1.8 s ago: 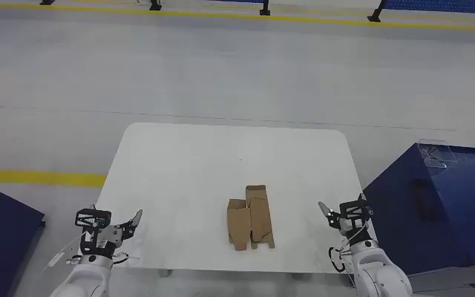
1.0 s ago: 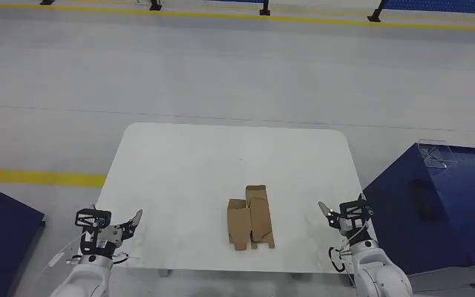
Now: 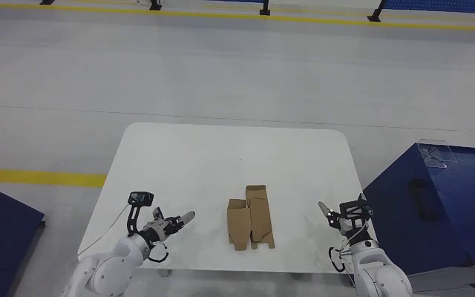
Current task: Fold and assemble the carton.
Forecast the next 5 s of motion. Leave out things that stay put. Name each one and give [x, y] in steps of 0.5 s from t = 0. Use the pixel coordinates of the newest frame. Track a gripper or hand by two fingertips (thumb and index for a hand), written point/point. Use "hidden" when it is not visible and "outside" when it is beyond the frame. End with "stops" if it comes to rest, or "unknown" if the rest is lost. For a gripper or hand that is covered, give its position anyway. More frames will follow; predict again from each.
robot's left gripper: [164, 213]/[195, 214] [185, 226]/[212, 222] [219, 225]/[236, 226] [229, 224]/[238, 223] [227, 217]/[237, 215] [229, 222]/[239, 219] [237, 222]/[237, 222] [234, 213]/[234, 213] [225, 222]/[226, 222] [227, 219]/[227, 219] [236, 223]/[237, 223]
robot's right gripper: [317, 205]/[360, 196] [317, 205]/[360, 196] [317, 205]/[360, 196] [317, 205]/[360, 196] [317, 205]/[360, 196] [317, 205]/[360, 196] [317, 205]/[360, 196] [317, 205]/[360, 196] [317, 205]/[360, 196] [315, 201]/[354, 193] [291, 217]/[309, 204]

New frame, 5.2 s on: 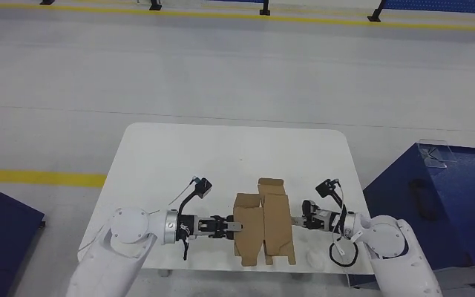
brown cardboard carton: [264, 223] [267, 223] [266, 218] [273, 219] [281, 219] [281, 219] [313, 199] [335, 183] [355, 169] [345, 164] [352, 156]
robot's left gripper: [243, 227]/[243, 227] [244, 223]/[244, 222] [247, 222]/[247, 222] [251, 223]/[251, 223] [229, 210]/[236, 205] [208, 205]/[209, 197] stops
robot's right gripper: [287, 221]/[302, 207] [283, 226]/[293, 211] [291, 214]/[282, 220] [278, 219]/[271, 222] [281, 219]/[281, 219] [281, 218]/[281, 218] [315, 191]/[315, 191] [311, 206]/[310, 205] [362, 166]/[361, 166] [327, 170]/[327, 171] [347, 152]/[347, 153]

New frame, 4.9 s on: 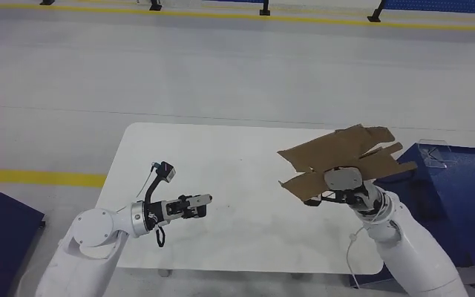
brown cardboard carton: [344, 160] [369, 151] [345, 170] [350, 161] [415, 151] [380, 186] [407, 157] [365, 173] [320, 194] [355, 179] [370, 175]
robot's right gripper: [335, 162]/[335, 163] [382, 138]/[381, 138] [333, 176]/[332, 176] [346, 167]/[345, 167] [450, 135]/[451, 134] [366, 187]/[367, 186] [422, 158]/[423, 158] [325, 177]/[325, 176] [314, 199]/[313, 198] [384, 167]/[383, 168] [356, 177]/[356, 178]

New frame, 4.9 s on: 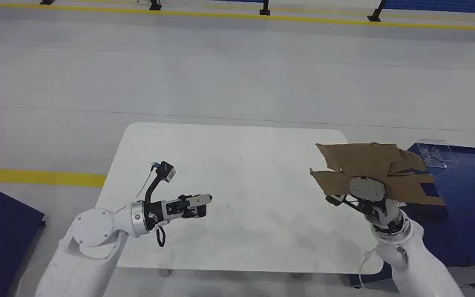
brown cardboard carton: [375, 172] [352, 189] [332, 202] [328, 200] [300, 216] [281, 223] [277, 225] [274, 221] stops
robot's left gripper: [208, 205]/[209, 197] [208, 205]/[209, 197] [208, 205]/[209, 197] [209, 204]/[209, 196] [235, 217]/[245, 207] [246, 222]/[258, 212] [264, 224]/[268, 221] [265, 218]/[265, 218] [263, 215]/[264, 215] [263, 215]/[264, 215] [262, 221]/[263, 221]
robot's right gripper: [365, 172]/[364, 173] [368, 174]/[367, 175] [336, 198]/[336, 198] [332, 196]/[332, 197] [298, 213]/[298, 214] [284, 222]/[284, 222] [278, 222]/[278, 222] [297, 204]/[289, 212] [329, 187]/[304, 211] [329, 187]/[304, 211] [320, 172]/[300, 211]

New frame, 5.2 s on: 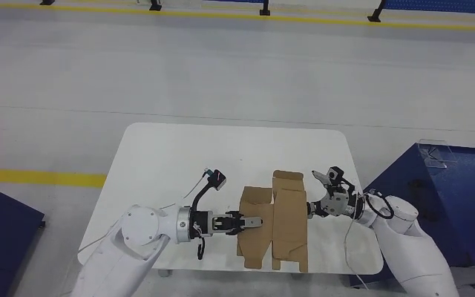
brown cardboard carton: [273, 222] [272, 215] [272, 216] [274, 218] [279, 209] [287, 189] [281, 197] [280, 195] [280, 193] [280, 192] [279, 189]
robot's left gripper: [263, 221]/[263, 222] [263, 217]/[263, 217] [262, 215]/[262, 215] [264, 218]/[264, 218] [258, 216]/[263, 211] [228, 193]/[248, 195] [222, 180]/[256, 201] [213, 181]/[249, 205] [218, 180]/[254, 206] [228, 184]/[263, 210] [248, 197]/[279, 230]
robot's right gripper: [314, 170]/[296, 210] [314, 166]/[295, 210] [310, 165]/[294, 206] [293, 177]/[286, 193] [291, 185]/[291, 186] [305, 170]/[305, 170] [298, 177]/[298, 177] [298, 175]/[298, 175] [298, 175]/[297, 175] [298, 174]/[298, 174] [294, 172]/[294, 172]

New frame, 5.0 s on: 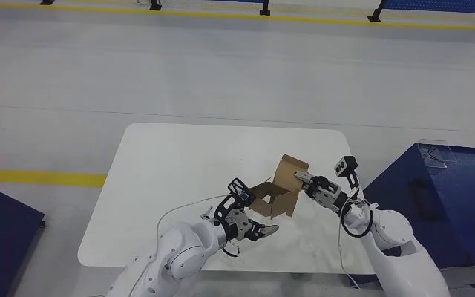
brown cardboard carton: [279, 189] [281, 198] [282, 192] [281, 191] [280, 190] [287, 181] [295, 174] [299, 168] [294, 172] [287, 176] [276, 177]
person's hand: outside outside outside outside outside outside [448, 11]/[451, 15] [456, 18]/[459, 24] outside outside outside
robot's left gripper: [248, 197]/[279, 230] [265, 208]/[295, 250] [268, 202]/[299, 241] [266, 198]/[297, 236] [262, 196]/[294, 233] [237, 172]/[276, 204] [229, 166]/[272, 197] [239, 167]/[278, 194] [252, 160]/[287, 184] [272, 169]/[273, 169] [264, 166]/[264, 166]
robot's right gripper: [294, 172]/[294, 172] [284, 177]/[284, 177] [280, 178]/[280, 178] [279, 176]/[279, 177] [281, 174]/[281, 174] [298, 155]/[298, 155] [302, 152]/[302, 153] [286, 160]/[286, 160] [281, 167]/[281, 167] [278, 169]/[277, 169] [319, 146]/[298, 169]

